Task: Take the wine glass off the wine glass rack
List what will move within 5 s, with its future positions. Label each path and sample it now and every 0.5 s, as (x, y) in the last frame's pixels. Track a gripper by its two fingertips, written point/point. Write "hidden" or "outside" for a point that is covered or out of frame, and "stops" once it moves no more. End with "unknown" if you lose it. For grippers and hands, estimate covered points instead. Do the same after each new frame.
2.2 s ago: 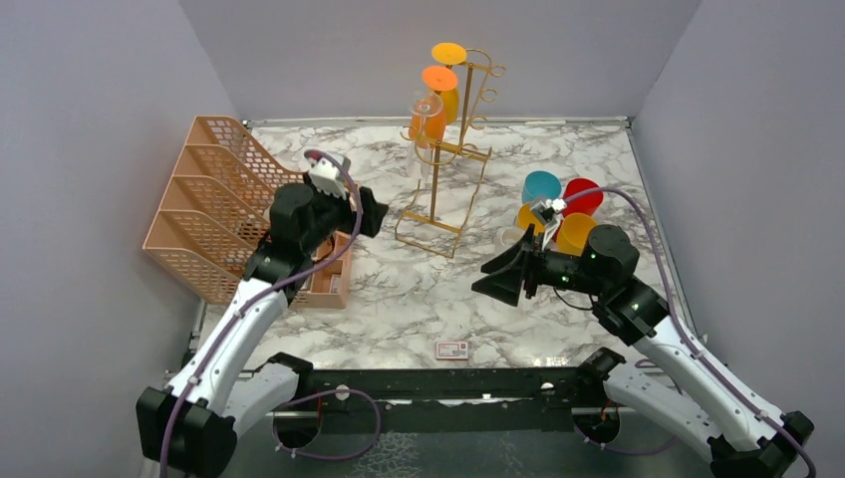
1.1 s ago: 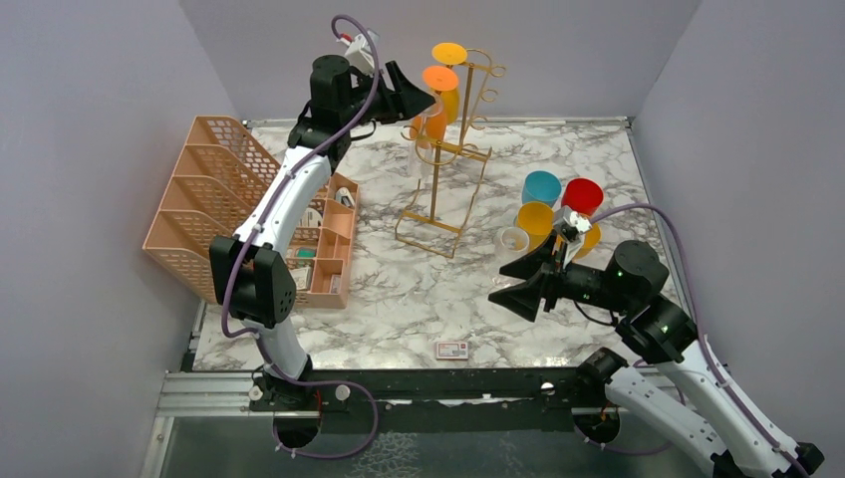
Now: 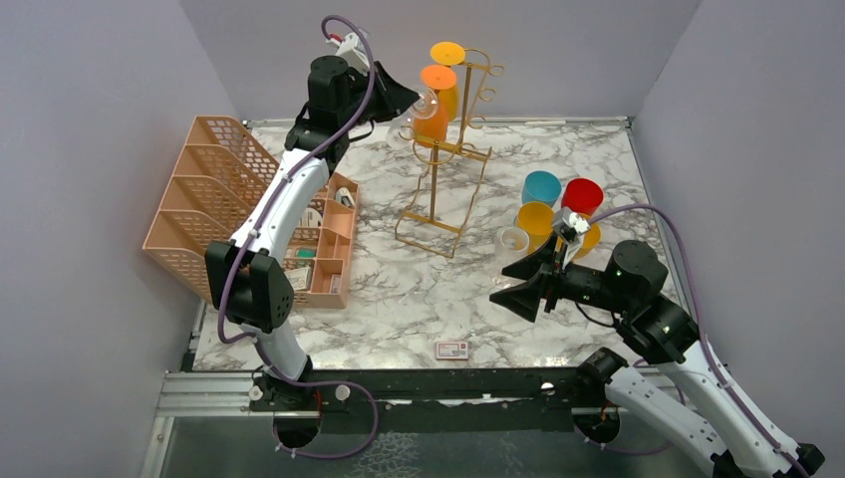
clear wine glass: (407, 128) (399, 124) (390, 115) (372, 121) (341, 164) (358, 230) (412, 276) (447, 297) (454, 299) stops
robot's left gripper: (411, 94)/(413, 93) (411, 90)/(412, 90) (399, 85)/(399, 85) (383, 88)/(384, 88) (345, 148)/(345, 148) (374, 225)/(375, 225) (419, 278)/(419, 278) (457, 303)/(457, 303) (465, 300)/(465, 301) (459, 300)/(465, 311) (465, 313)/(467, 315)
robot's right gripper: (491, 294)/(501, 270) (491, 293)/(502, 270) (491, 293)/(502, 270) (491, 293)/(502, 269) (492, 278)/(508, 262) (485, 284)/(500, 273) (473, 290)/(480, 282) (467, 302)/(470, 297) stops

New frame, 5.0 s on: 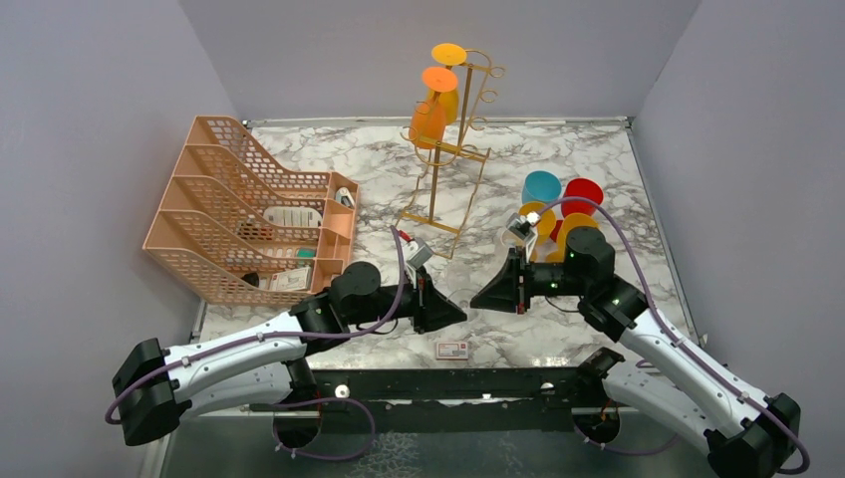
clear wine glass: (457, 297) (453, 275) (446, 279) (443, 291) (442, 298) (444, 305) (446, 307) (454, 306) (480, 296) (521, 279) (541, 268)
robot's left gripper: (465, 313)/(467, 315) (453, 324)/(453, 324) (424, 341)/(424, 342) (417, 347)/(417, 347) (412, 354)/(412, 355) (412, 358)/(412, 359) (410, 359)/(410, 359) (409, 337)/(407, 356) (409, 314)/(410, 354) (390, 281)/(410, 322) (374, 242)/(406, 268)
robot's right gripper: (471, 302)/(471, 302) (473, 288)/(476, 276) (484, 258)/(500, 243) (451, 261)/(465, 249) (449, 273)/(453, 266) (450, 281)/(452, 278) (453, 286)/(453, 285) (457, 290)/(457, 289) (484, 286)/(484, 285) (528, 280)/(529, 279) (547, 271)/(548, 271)

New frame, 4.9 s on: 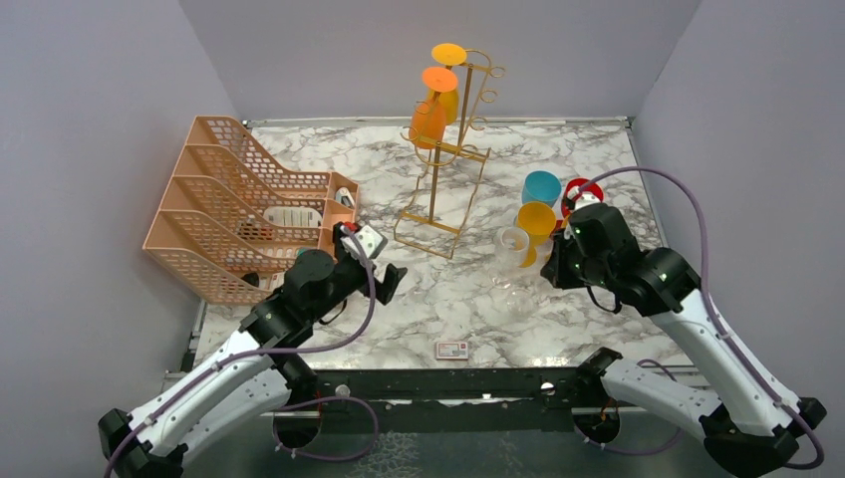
robot's left gripper: (374, 241)/(406, 269) (364, 252)/(396, 277) (363, 251)/(396, 277) (364, 252)/(397, 278) (364, 252)/(397, 278) (365, 253)/(397, 279) (369, 254)/(401, 279) (337, 190)/(375, 195) (366, 74)/(392, 69) (401, 76)/(421, 67) (416, 81)/(430, 75)
robot's right gripper: (546, 271)/(547, 271) (544, 263)/(545, 263) (543, 254)/(545, 254) (543, 252)/(547, 252) (541, 248)/(547, 248) (540, 238)/(551, 237) (509, 252)/(529, 241) (499, 261)/(516, 246) (502, 264)/(520, 249) stops

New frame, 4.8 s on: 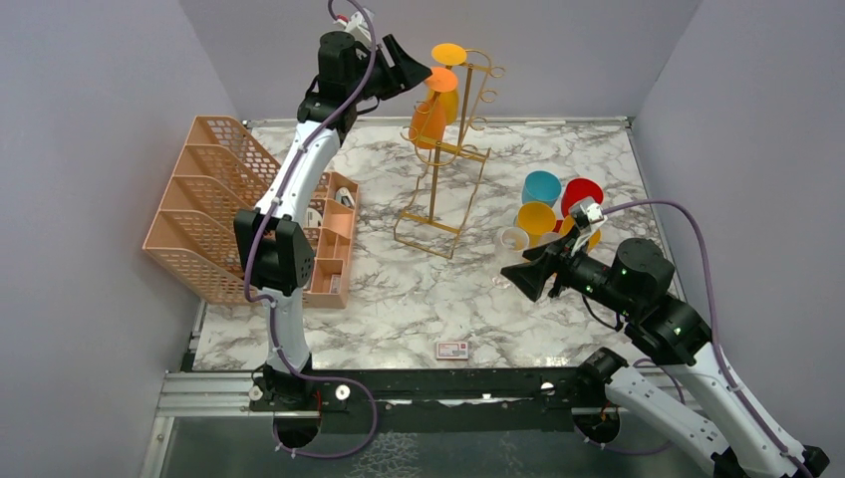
orange wine glass: (430, 114) (430, 108) (428, 104) (428, 103) (430, 109) (421, 100) (415, 94) (412, 93) (407, 88) (391, 103) (362, 156)
robot's left gripper: (411, 78)/(428, 70) (423, 81)/(432, 77) (426, 77)/(429, 76) (426, 77)/(429, 75) (423, 78)/(429, 75) (422, 74)/(424, 73) (422, 70)/(422, 70) (420, 68)/(420, 68) (414, 65)/(414, 64) (385, 64)/(385, 64) (348, 136)/(348, 136)

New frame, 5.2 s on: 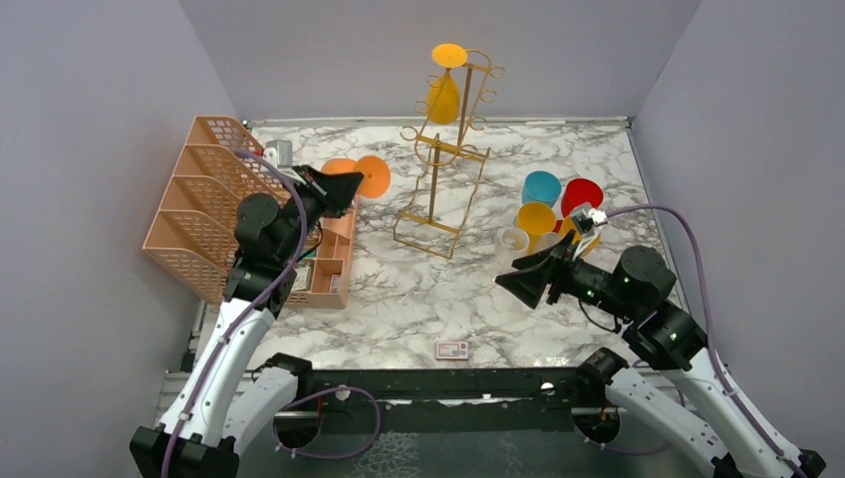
orange wine glass: (350, 177) (389, 242) (435, 287) (451, 299) (455, 298) (458, 297) (458, 295) (456, 293) (451, 298) (449, 309) (449, 317)
robot's left gripper: (359, 171)/(359, 171) (387, 245)/(387, 245) (432, 286)/(432, 286) (451, 296)/(451, 296) (452, 298)/(455, 302) (456, 318)/(459, 324) (458, 313)/(459, 315) (456, 328)/(456, 328) (427, 351)/(427, 351) (423, 358)/(423, 358) (420, 364)/(420, 364)
robot's right gripper: (497, 276)/(512, 262) (479, 280)/(488, 269) (464, 294)/(469, 287) (465, 301)/(467, 298) (467, 303)/(467, 303) (467, 302)/(467, 302) (467, 303)/(467, 302) (471, 302)/(473, 292) (487, 273)/(495, 262) (472, 271)/(481, 263) (459, 301)/(461, 294)

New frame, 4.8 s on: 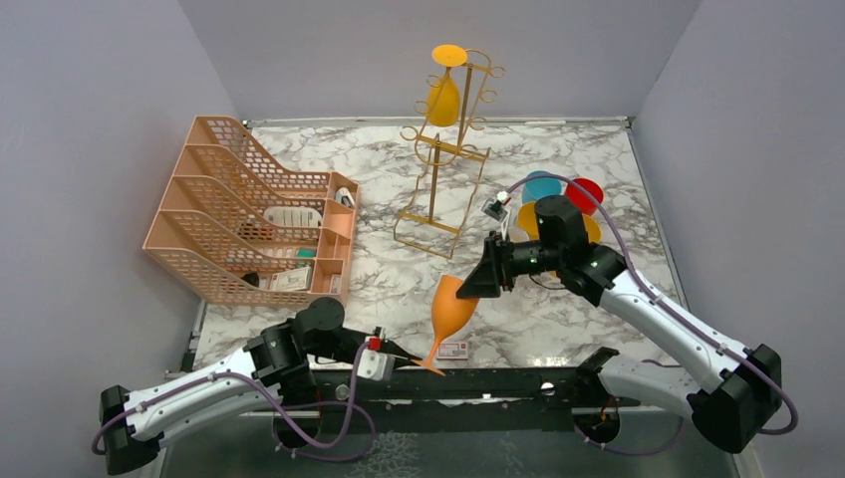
orange wine glass: (449, 316) (449, 320) (452, 327) (453, 331) (451, 328) (468, 311) (501, 292) (516, 284) (512, 281) (507, 285) (504, 287)
robot's left gripper: (422, 362)/(422, 362) (418, 364)/(418, 364) (419, 374)/(419, 374) (415, 374)/(415, 374) (418, 367)/(412, 380) (422, 327)/(414, 375) (392, 262)/(418, 301) (371, 248)/(405, 278) (364, 246)/(399, 272) stops
robot's right gripper: (457, 294)/(461, 288) (461, 300)/(461, 295) (460, 302)/(459, 297) (465, 308)/(464, 307) (464, 308)/(464, 307) (470, 300)/(470, 299) (506, 282)/(506, 281) (521, 280)/(521, 280) (506, 275)/(507, 275) (499, 280)/(501, 279) (489, 284)/(496, 280)

